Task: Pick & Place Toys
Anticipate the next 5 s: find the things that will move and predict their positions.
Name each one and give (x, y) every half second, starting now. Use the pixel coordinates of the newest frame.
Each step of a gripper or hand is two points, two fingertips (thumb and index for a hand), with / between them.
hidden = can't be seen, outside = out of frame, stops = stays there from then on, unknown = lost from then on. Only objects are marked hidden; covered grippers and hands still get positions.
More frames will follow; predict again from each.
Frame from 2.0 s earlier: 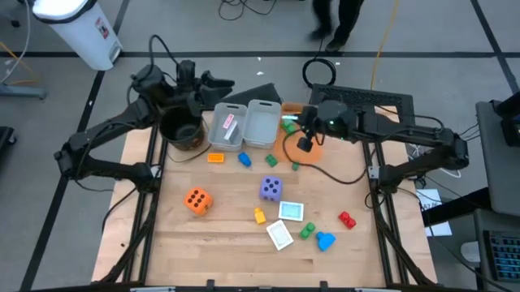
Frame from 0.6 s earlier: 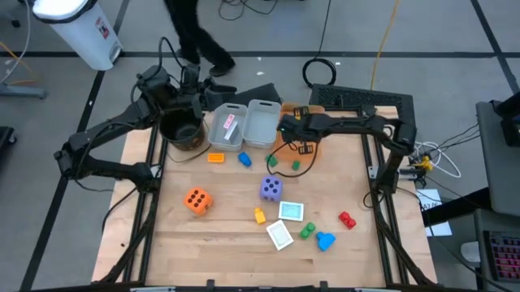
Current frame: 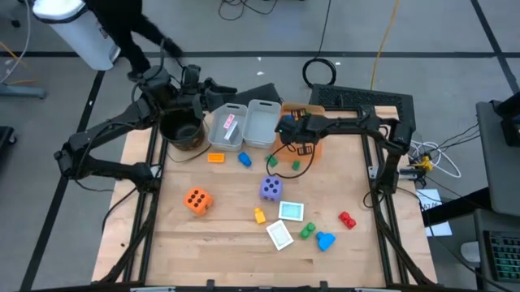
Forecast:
robot's left gripper: (237, 90)/(235, 95) (237, 90)/(235, 96) (236, 97)/(233, 103) (231, 111)/(228, 118) (236, 113)/(233, 119) (237, 112)/(234, 118) (237, 112)/(234, 118) (236, 110)/(235, 117) (237, 108)/(235, 113) (215, 138)/(211, 146) (190, 169)/(193, 176)
robot's right gripper: (299, 133)/(298, 128) (295, 127)/(295, 122) (295, 125)/(297, 119) (290, 133)/(295, 124) (286, 133)/(291, 124) stops

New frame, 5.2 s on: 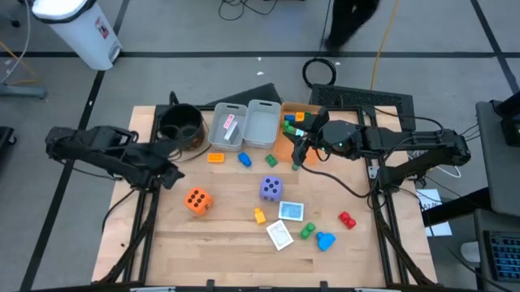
robot's left gripper: (179, 169)/(185, 176) (170, 185)/(179, 190) (182, 193)/(190, 198) (185, 187)/(194, 192) (185, 189)/(194, 196) (190, 194)/(199, 200) (194, 194)/(203, 200) (191, 192)/(200, 198) (191, 191)/(200, 196) (191, 184)/(200, 190) (191, 183)/(200, 189)
robot's right gripper: (284, 132)/(289, 124) (281, 141)/(285, 133) (281, 147)/(285, 138) (281, 147)/(285, 138) (281, 147)/(285, 138) (281, 146)/(285, 138) (281, 146)/(285, 138) (281, 146)/(285, 138) (281, 146)/(285, 138) (281, 146)/(284, 138) (279, 165)/(279, 156)

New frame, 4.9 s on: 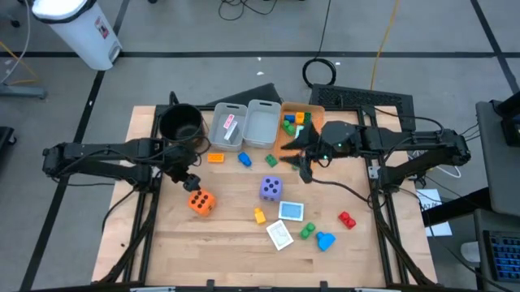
orange die: (201, 202) (201, 202) (201, 202) (201, 202) (201, 202) (201, 202) (205, 202) (208, 203) (211, 204) (213, 204) (216, 203)
robot's left gripper: (191, 183)/(200, 189) (191, 182)/(200, 189) (189, 184)/(198, 191) (192, 189)/(200, 196) (191, 190)/(199, 197) (193, 191)/(201, 198) (200, 196)/(207, 202) (199, 196)/(206, 202) (203, 199)/(207, 203) (204, 200)/(208, 204) (210, 198)/(212, 199)
robot's right gripper: (279, 158)/(281, 149) (279, 174)/(278, 162) (275, 160)/(277, 151) (276, 162)/(277, 152) (276, 162)/(277, 152) (274, 163)/(275, 153) stops

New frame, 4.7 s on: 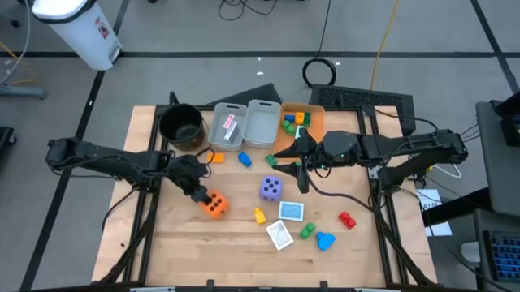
orange die: (214, 204) (218, 203) (233, 195) (242, 157) (250, 124) (261, 121) (260, 118) (260, 114) (263, 106) (263, 104) (263, 109)
robot's left gripper: (207, 200)/(211, 202) (210, 198)/(212, 199) (224, 190)/(224, 191) (231, 155)/(229, 156) (238, 121)/(237, 122) (250, 120)/(250, 121) (250, 122)/(250, 123) (244, 110)/(245, 111) (253, 106)/(255, 107) (255, 101)/(258, 103) (257, 106)/(261, 109)
robot's right gripper: (273, 166)/(274, 157) (273, 166)/(274, 157) (274, 166)/(275, 157) (279, 157)/(281, 147) (284, 153)/(286, 143) (282, 144)/(285, 135) (283, 137)/(288, 121) (299, 125)/(306, 111) (303, 132)/(309, 118) (308, 134)/(315, 121) (317, 129)/(324, 116)

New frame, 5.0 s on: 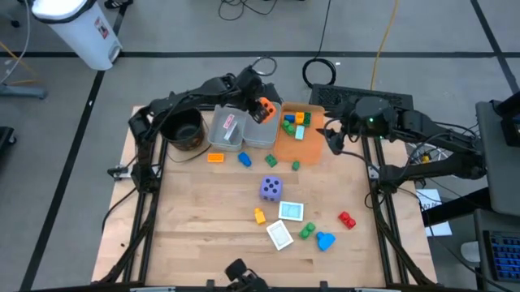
orange die: (263, 109) (264, 112) (266, 115) (269, 116) stops
human hand: outside (245, 286)/(240, 279) (251, 287)/(247, 277) (257, 284)/(252, 274) (263, 285)/(258, 275) (264, 286)/(259, 276) (265, 286)/(259, 276) outside outside outside outside
robot's left gripper: (257, 106)/(261, 109) (260, 104)/(263, 109) (264, 110)/(264, 115) (267, 109)/(267, 114) (271, 113)/(271, 119) (273, 114)/(272, 119) (274, 113)/(273, 123) (274, 111)/(275, 125) (284, 100)/(290, 110) (275, 89)/(275, 96) (250, 100)/(250, 105)
robot's right gripper: (317, 129)/(324, 116) (320, 132)/(328, 119) (322, 133)/(329, 120) (324, 136)/(332, 125) (324, 135)/(331, 125) (324, 135)/(331, 125) (324, 135)/(331, 125) (323, 135)/(331, 124) (320, 129)/(327, 117) stops

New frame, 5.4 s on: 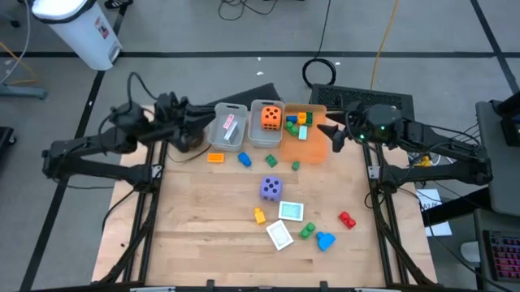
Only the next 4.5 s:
robot's left gripper: (217, 112)/(217, 115) (222, 119)/(222, 122) (241, 130)/(239, 138) (254, 142)/(247, 148) (258, 167)/(260, 174) (263, 182)/(272, 183) (260, 184)/(270, 186) (259, 183)/(269, 185) (262, 184)/(272, 187) (267, 190)/(276, 193)
robot's right gripper: (317, 125)/(325, 116) (310, 123)/(318, 114) (307, 130)/(313, 120) (310, 156)/(308, 144) (315, 172)/(311, 159) (319, 190)/(317, 177) (319, 186)/(319, 173) stops

